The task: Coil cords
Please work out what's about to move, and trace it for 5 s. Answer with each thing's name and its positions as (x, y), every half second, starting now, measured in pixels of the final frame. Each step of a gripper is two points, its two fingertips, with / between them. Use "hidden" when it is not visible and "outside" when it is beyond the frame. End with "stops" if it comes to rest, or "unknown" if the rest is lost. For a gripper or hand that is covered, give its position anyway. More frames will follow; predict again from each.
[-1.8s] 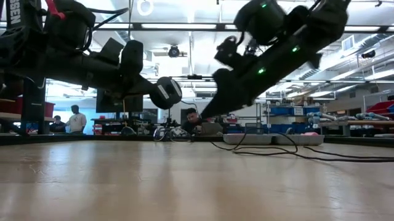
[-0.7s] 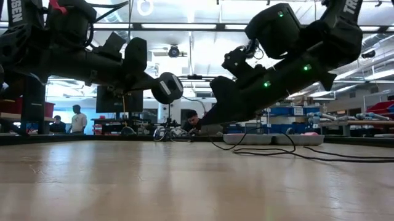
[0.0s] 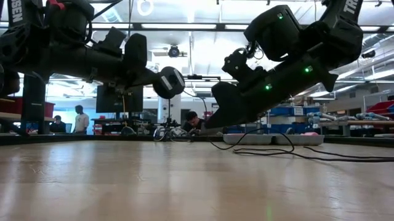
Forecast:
black spool with white labels: (169, 83) (174, 83) (178, 82) (183, 86) (185, 104) (190, 103) (190, 104) (190, 104) (191, 100) (192, 97) (191, 95)
robot's left gripper: (160, 79)/(160, 79) (162, 76)/(162, 76) (164, 74)/(164, 74) (175, 82)/(175, 82) (177, 98)/(177, 98) (183, 98)/(183, 98) (183, 101)/(183, 101) (183, 100)/(183, 100) (187, 88)/(187, 88) (187, 88)/(187, 88) (185, 95)/(185, 95)
robot's right gripper: (206, 126)/(208, 126) (206, 127)/(210, 127) (201, 128)/(201, 128) (158, 134)/(158, 134) (162, 97)/(162, 97) (149, 73)/(149, 73) (153, 82)/(153, 82) (153, 83)/(153, 83) (152, 81)/(152, 81) (146, 67)/(146, 67) (150, 74)/(150, 74)

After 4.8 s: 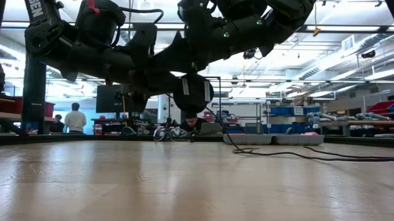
black spool with white labels: (193, 94) (189, 98) (184, 101) (178, 102) (170, 102) (166, 100) (168, 95) (171, 89) (174, 83) (177, 78) (181, 72)
robot's left gripper: (188, 85)/(188, 85) (181, 105)/(181, 105) (182, 102)/(182, 102) (159, 101)/(159, 101) (160, 96)/(160, 96) (162, 92)/(162, 92) (164, 88)/(164, 88) (162, 83)/(162, 83) (160, 82)/(160, 82) (168, 74)/(168, 74) (175, 63)/(175, 63)
robot's right gripper: (146, 67)/(146, 67) (174, 82)/(174, 82) (212, 114)/(212, 114) (216, 134)/(216, 133) (222, 128)/(223, 127) (242, 110)/(243, 111) (249, 116)/(250, 117) (242, 113)/(243, 113) (236, 108)/(238, 109) (235, 107)/(239, 107) (238, 112)/(241, 111)

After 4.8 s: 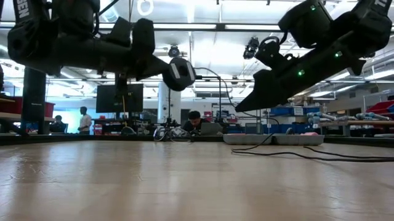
black spool with white labels: (179, 74) (185, 69) (186, 75) (186, 89) (190, 99) (188, 109) (186, 101) (187, 80) (187, 71) (187, 67) (187, 67)
robot's left gripper: (171, 68)/(171, 68) (178, 63)/(178, 63) (177, 68)/(177, 68) (177, 84)/(177, 83) (188, 89)/(188, 89) (184, 104)/(184, 104) (181, 95)/(181, 95) (181, 70)/(181, 70) (180, 69)/(180, 69) (179, 59)/(179, 59) (179, 59)/(179, 59)
robot's right gripper: (236, 110)/(240, 109) (234, 112)/(234, 112) (169, 132)/(169, 132) (146, 93)/(146, 93) (164, 84)/(164, 84) (167, 88)/(167, 88) (204, 95)/(204, 95) (226, 133)/(227, 133) (237, 107)/(239, 110) (220, 105)/(224, 105) (214, 100)/(217, 100)

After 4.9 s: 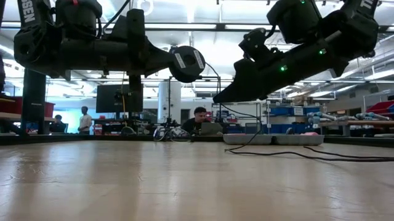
black spool with white labels: (187, 64) (187, 77) (188, 90) (185, 90) (182, 88) (179, 85) (174, 79) (169, 73) (171, 72) (174, 72) hidden
black cord: (278, 146) (278, 148) (277, 149) (277, 150) (277, 150) (277, 150) (276, 150) (275, 150) (274, 151) (272, 152) (267, 153)
robot's left gripper: (179, 59)/(179, 59) (179, 56)/(179, 56) (184, 78)/(184, 78) (186, 104)/(186, 104) (186, 105)/(186, 105) (173, 79)/(173, 79) (158, 75)/(158, 75) (161, 69)/(161, 68) (161, 68)/(161, 68) (169, 72)/(169, 72) (181, 94)/(181, 94)
robot's right gripper: (214, 100)/(217, 100) (215, 103)/(216, 103) (169, 103)/(169, 103) (178, 81)/(178, 81) (198, 94)/(198, 94) (214, 107)/(216, 107) (242, 100)/(244, 101) (208, 117)/(215, 116) (210, 125)/(215, 125) (179, 131)/(179, 131) (149, 107)/(149, 107)

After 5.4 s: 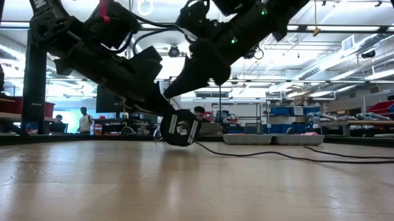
black spool with white labels: (179, 128) (177, 109) (174, 91) (169, 80) (165, 81) (165, 81) (169, 80) (178, 89) (176, 114) (172, 99) (160, 87)
black cord: (277, 153) (282, 149) (286, 143) (288, 139) (288, 139) (288, 139) (286, 140) (280, 143) (290, 136) (294, 146) (296, 143)
robot's left gripper: (178, 117)/(178, 117) (182, 105)/(182, 105) (171, 78)/(171, 78) (161, 73)/(161, 73) (159, 73)/(159, 73) (159, 75)/(159, 75) (164, 68)/(164, 68) (178, 84)/(178, 84) (175, 106)/(175, 106) (167, 85)/(167, 85) (153, 82)/(153, 82)
robot's right gripper: (166, 94)/(166, 94) (205, 108)/(205, 108) (198, 109)/(199, 109) (225, 116)/(227, 116) (215, 105)/(219, 108) (195, 111)/(199, 113) (197, 120)/(198, 120) (159, 108)/(159, 108) (182, 93)/(182, 93) (210, 125)/(212, 125) (224, 108)/(225, 108)

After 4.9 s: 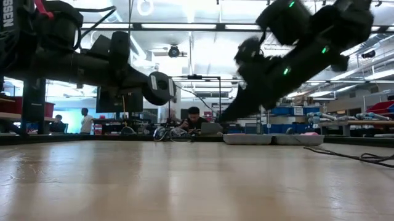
black spool with white labels: (159, 88) (163, 82) (165, 81) (166, 79) (175, 86) (173, 112) (179, 103) (169, 90) (154, 88) stops
black cord: (298, 141) (291, 150) (289, 150) (289, 150) (284, 152) (294, 147) (297, 146) (296, 147) (296, 140) (294, 140) (292, 142)
robot's left gripper: (153, 81)/(153, 81) (157, 76)/(157, 76) (159, 73)/(159, 73) (160, 71)/(160, 71) (171, 77)/(171, 77) (172, 101)/(172, 101) (175, 97)/(175, 97) (167, 79)/(167, 79) (145, 82)/(145, 82) stops
robot's right gripper: (219, 119)/(221, 120) (228, 102)/(230, 103) (201, 122)/(206, 122) (197, 125)/(197, 125) (152, 122)/(152, 122) (164, 94)/(164, 94) (200, 100)/(201, 100) (214, 125)/(216, 124) (257, 109)/(258, 110) (238, 97)/(240, 100) (201, 113)/(205, 113)

